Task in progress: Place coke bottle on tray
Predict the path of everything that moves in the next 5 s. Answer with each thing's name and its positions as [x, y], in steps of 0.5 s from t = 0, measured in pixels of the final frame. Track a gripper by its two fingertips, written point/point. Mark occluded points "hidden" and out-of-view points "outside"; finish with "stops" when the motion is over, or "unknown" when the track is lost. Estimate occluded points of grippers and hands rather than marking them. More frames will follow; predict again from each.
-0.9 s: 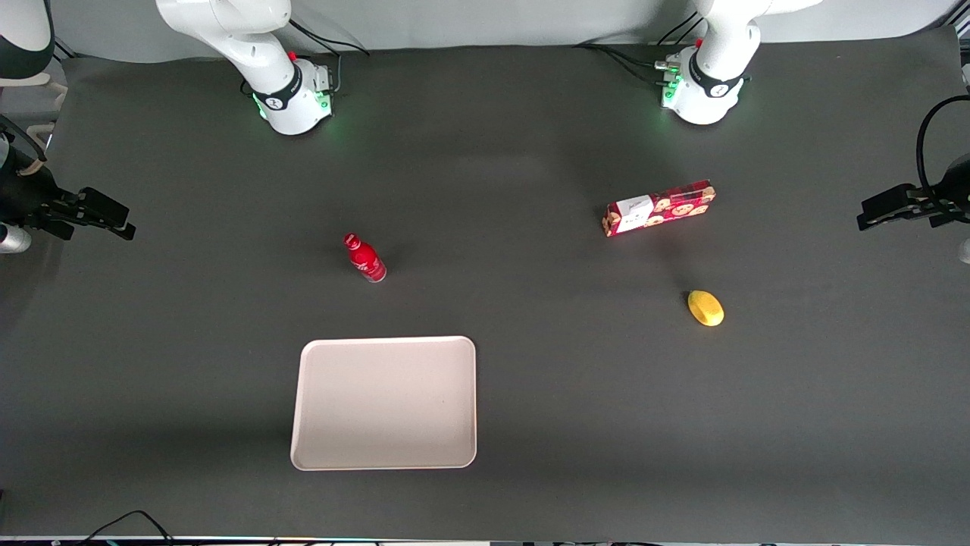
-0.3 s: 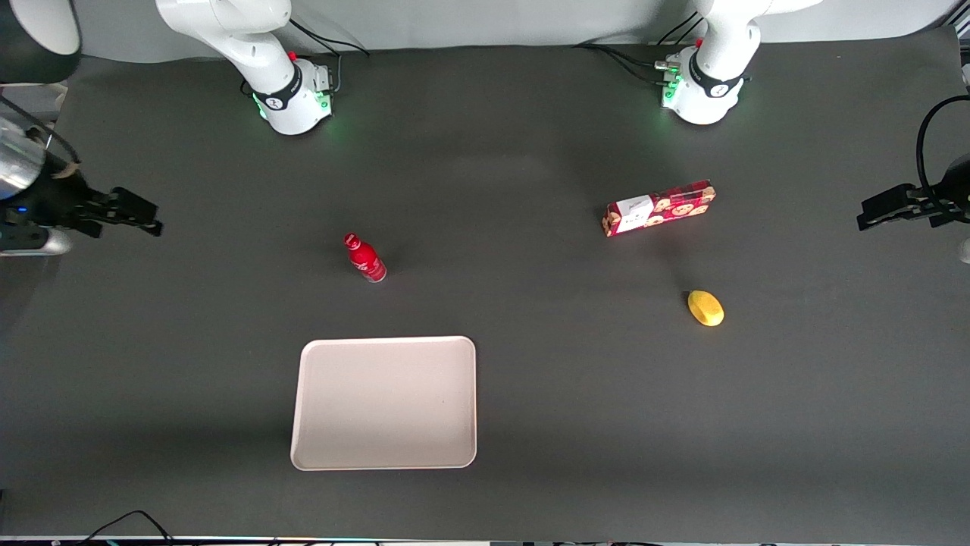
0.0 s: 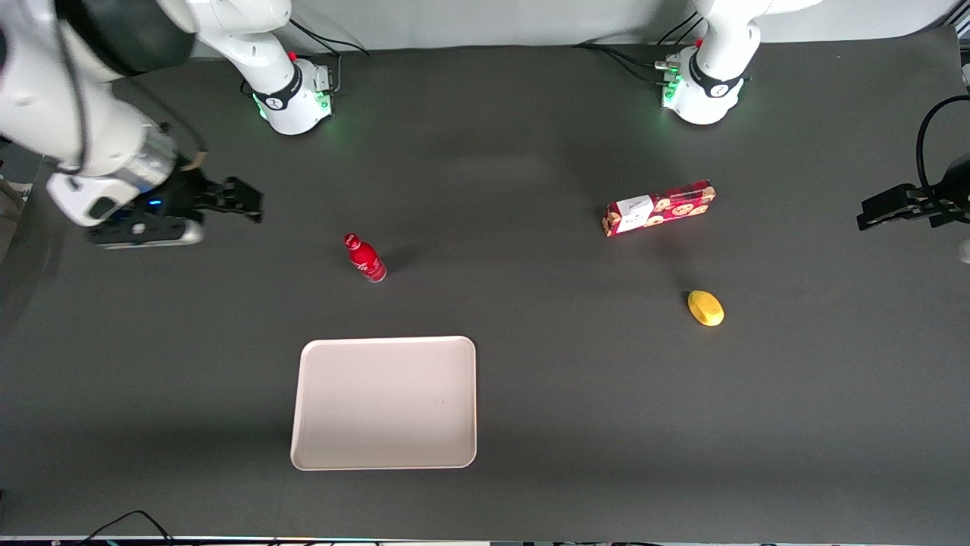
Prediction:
red coke bottle: [365, 259] [365, 259] [365, 259] [365, 259] [365, 259] [365, 259] [362, 260] [353, 262] [290, 260] [237, 300] [252, 353]
gripper: [205, 221]/[258, 218] [302, 225]/[350, 222] [316, 243]/[361, 241] [330, 246]/[373, 245] [334, 244]/[376, 242] [349, 246]/[364, 245] [347, 246]/[363, 246] [339, 247]/[356, 247] [266, 238]/[287, 241] [196, 277]/[218, 280] [232, 355]/[251, 358]

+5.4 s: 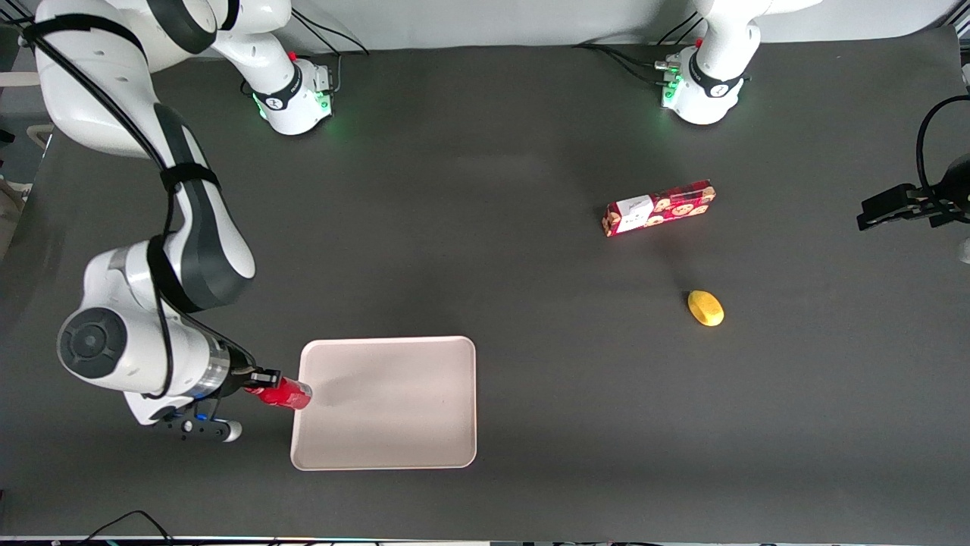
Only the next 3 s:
red coke bottle: [279, 391] [293, 397] [297, 397] stops
gripper: [257, 382]/[275, 384] [272, 389]/[290, 390] [278, 391]/[300, 393] [248, 391]/[297, 394] [138, 309]/[199, 308] [93, 255]/[151, 255] [96, 239]/[150, 239]

